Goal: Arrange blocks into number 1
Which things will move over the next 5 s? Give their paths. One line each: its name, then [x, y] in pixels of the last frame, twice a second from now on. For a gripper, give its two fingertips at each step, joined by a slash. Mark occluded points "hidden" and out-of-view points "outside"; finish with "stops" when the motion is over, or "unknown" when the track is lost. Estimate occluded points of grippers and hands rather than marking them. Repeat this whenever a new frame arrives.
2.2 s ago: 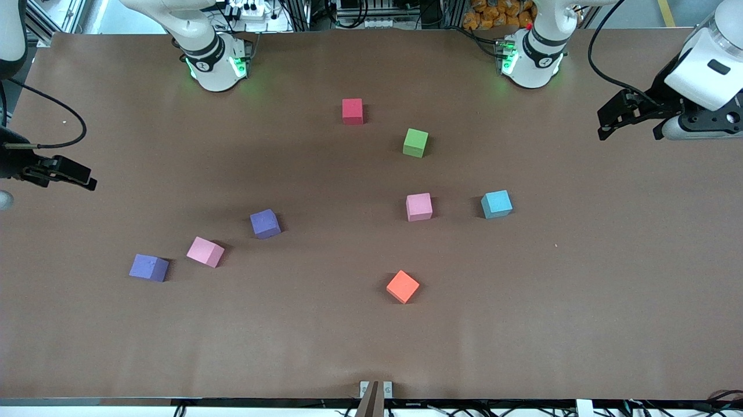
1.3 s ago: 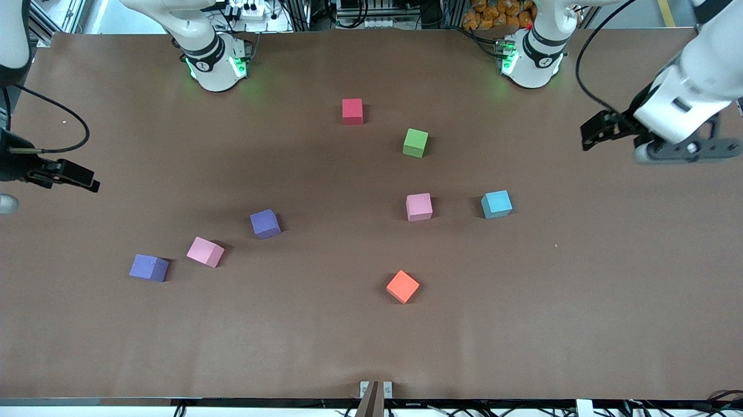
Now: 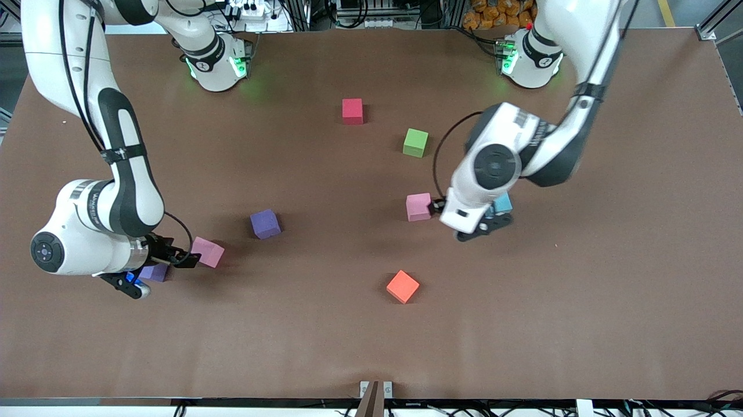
red block: [353, 111] hidden [353, 111] [353, 111] [353, 114] [352, 119] [350, 125] [348, 133] stops
pink block: [206, 251] [206, 251] [206, 251] [206, 251] [207, 252] [209, 253] [211, 254] [205, 256] [213, 248] [241, 230] [286, 204]
robot's left gripper: [438, 210]/[470, 198] [367, 161]/[397, 151] [338, 127]/[366, 123] [336, 114]/[363, 114] [337, 111]/[364, 110] [344, 113]/[360, 112] [341, 124]/[357, 124] [338, 132]/[354, 132] [332, 133]/[359, 133] [346, 157]/[376, 151] [407, 212]/[437, 201]
robot's right gripper: [172, 242]/[198, 257] [180, 244]/[205, 259] [183, 250]/[206, 264] [188, 251]/[212, 265] [193, 252]/[218, 263] [199, 253]/[220, 260] [201, 254]/[219, 259] [193, 259]/[212, 263] [192, 256]/[214, 261] [209, 242]/[231, 247] [278, 201]/[300, 206]

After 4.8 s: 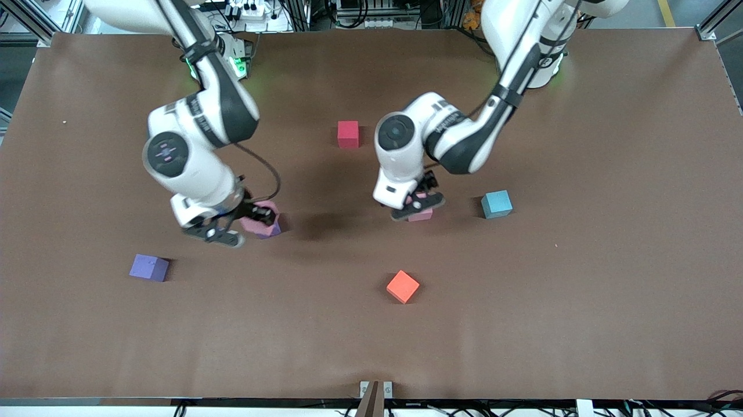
pink block: [260, 218] [334, 179] [345, 160] hidden hidden hidden hidden hidden [349, 154] [348, 152] hidden
pink block: [419, 206] hidden hidden hidden hidden hidden hidden hidden hidden [371, 186] [359, 185]
robot's left gripper: [394, 205]/[424, 193] [401, 213]/[431, 202] [408, 206]/[438, 199] [408, 211]/[438, 204] [403, 208]/[433, 202] [404, 210]/[429, 205] [406, 213]/[426, 208] [396, 211]/[415, 207] [384, 203]/[404, 200] [358, 183]/[378, 184] [348, 185]/[368, 186]
robot's right gripper: [246, 218]/[268, 223] [323, 175]/[343, 180] [335, 157]/[355, 160] [339, 152]/[358, 154] [340, 151]/[359, 154] [340, 152]/[359, 155] [340, 152]/[358, 155] [337, 150]/[364, 154] [321, 152]/[351, 156] [269, 175]/[300, 179] [218, 210]/[250, 205]

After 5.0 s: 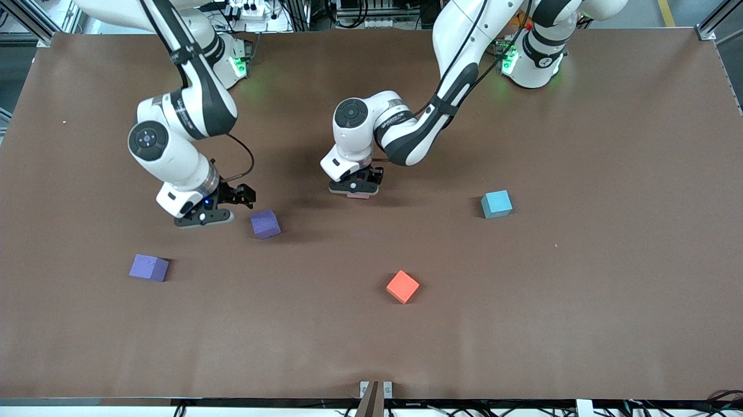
pink block: [359, 185] [352, 181] [349, 176] [348, 174] [347, 171] hidden hidden hidden [351, 170] [351, 170] hidden
purple block: [265, 224] [265, 224] [265, 224] [265, 224] [265, 224] [265, 225] [265, 226] hidden hidden [347, 191] [353, 187]
robot's left gripper: [348, 185]/[368, 186] [342, 179]/[362, 181] [339, 175]/[358, 177] [338, 173]/[357, 175] [337, 170]/[356, 172] [334, 169]/[361, 169] [345, 192]/[374, 189] [361, 217]/[391, 210] [407, 252]/[437, 238] [454, 229]/[484, 217] [485, 215]/[514, 203]
robot's right gripper: [218, 212]/[250, 206] [237, 228]/[268, 218] [244, 227]/[274, 217] [251, 227]/[280, 217] [251, 228]/[280, 217] [251, 227]/[279, 217] [254, 229]/[273, 222] [261, 227]/[279, 223] [300, 211]/[318, 208] [334, 191]/[352, 188] [343, 186]/[361, 183]

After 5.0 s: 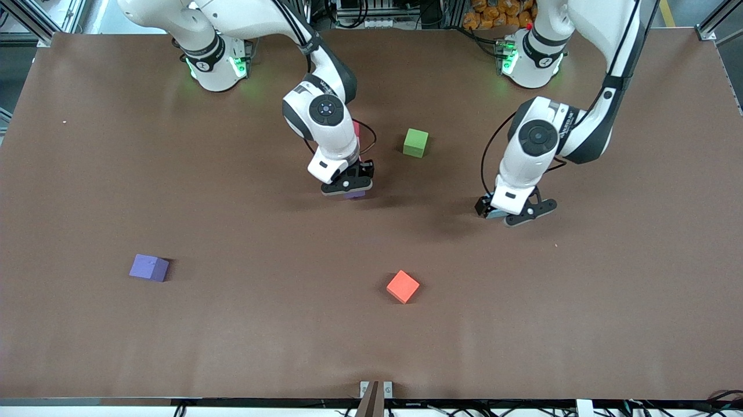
robot's left gripper: [485, 215]/[514, 203] [487, 209]/[515, 198] [486, 205]/[513, 195] [485, 208]/[508, 201] [477, 213]/[496, 208] [430, 214]/[451, 210] [383, 218]/[403, 215] [362, 214]/[381, 211] [352, 215]/[371, 211] [345, 212]/[364, 209] [342, 209]/[361, 206]
robot's right gripper: [343, 186]/[361, 183] [339, 185]/[358, 182] [333, 184]/[358, 181] [310, 192]/[341, 192] [236, 214]/[269, 220] [168, 208]/[206, 212] [105, 199]/[146, 204] [81, 178]/[124, 182] [72, 180]/[115, 183] stops

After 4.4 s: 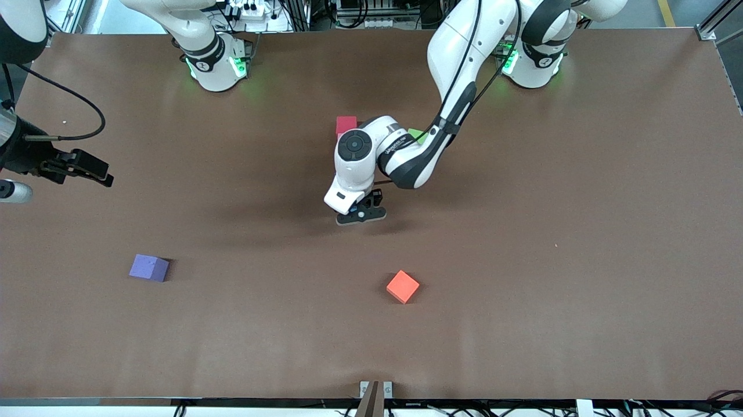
robot's left gripper: [346, 213]/[365, 209] [343, 210]/[361, 206] [339, 207]/[358, 203] [335, 203]/[354, 200] [328, 199]/[357, 196] [326, 200]/[356, 197] [330, 194]/[361, 189] [381, 225]/[415, 214] [497, 258]/[531, 239] [572, 243]/[603, 220] [582, 199]/[614, 178]

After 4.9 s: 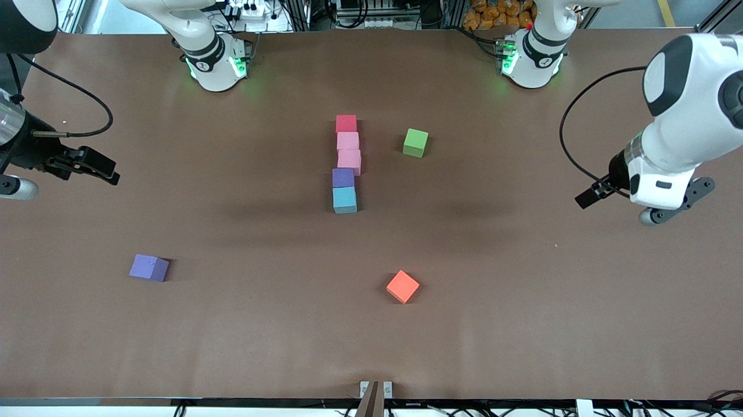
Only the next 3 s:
robot's left gripper: [581, 204]/[613, 182] [583, 190]/[622, 176] [604, 150]/[655, 149] [631, 130]/[684, 129] [626, 136]/[678, 135] [636, 136]/[687, 134] [635, 138]/[686, 135]

